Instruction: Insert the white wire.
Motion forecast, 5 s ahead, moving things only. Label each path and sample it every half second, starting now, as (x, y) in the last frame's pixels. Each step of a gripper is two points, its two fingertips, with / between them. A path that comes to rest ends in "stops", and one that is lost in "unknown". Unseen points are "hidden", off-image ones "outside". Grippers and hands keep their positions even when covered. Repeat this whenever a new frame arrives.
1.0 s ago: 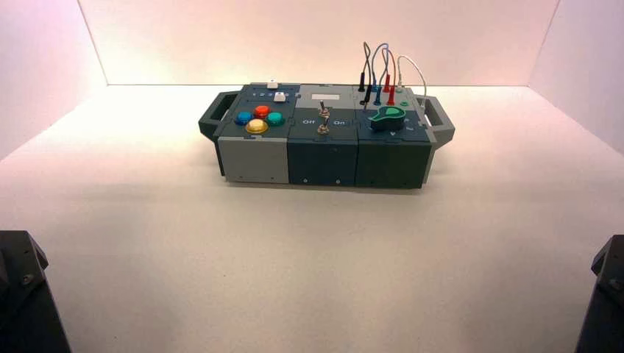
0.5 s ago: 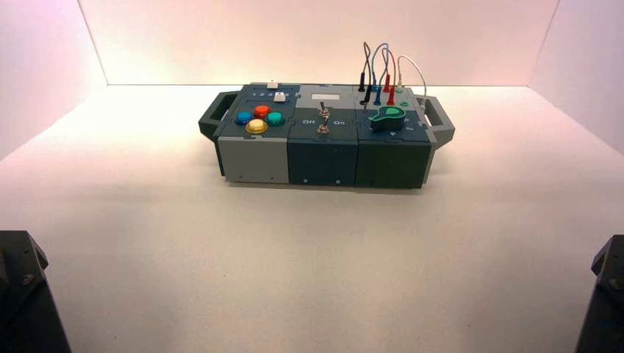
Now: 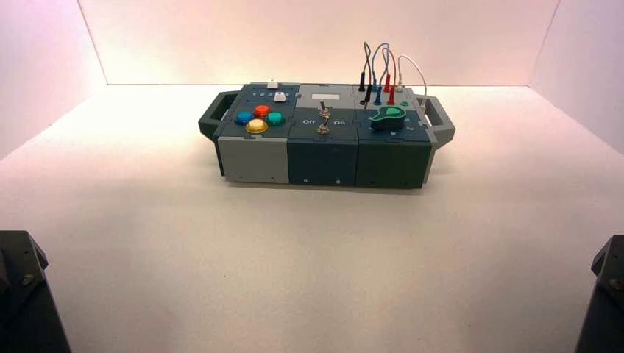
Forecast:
robot's right gripper: outside outside (479, 10)/(533, 3) (446, 47)/(498, 38) (434, 69)/(483, 60) (422, 81)/(467, 70) (413, 87)/(456, 77) (407, 92)/(449, 83) (406, 99)/(445, 90) (425, 95)/(426, 94) (433, 73)/(434, 73)

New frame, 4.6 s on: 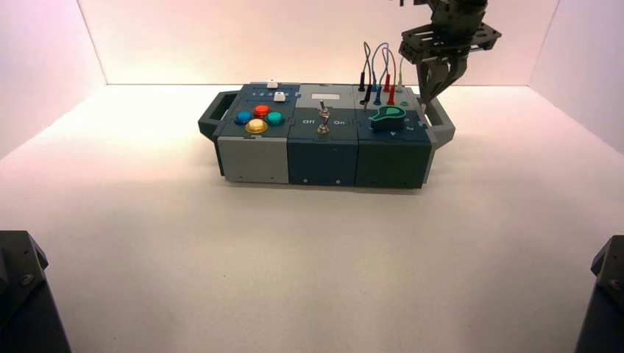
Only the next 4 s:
white wire: (412, 78) (408, 70) (405, 65) (405, 66) (405, 68) (404, 70) stops
robot's right gripper: (425, 94)/(426, 94) (434, 69)/(434, 68) (411, 63)/(412, 62) (412, 70)/(413, 70) (411, 72)/(412, 72) (409, 82)/(410, 82) (406, 89)/(407, 88) (405, 87)/(412, 84) (403, 78)/(432, 66)

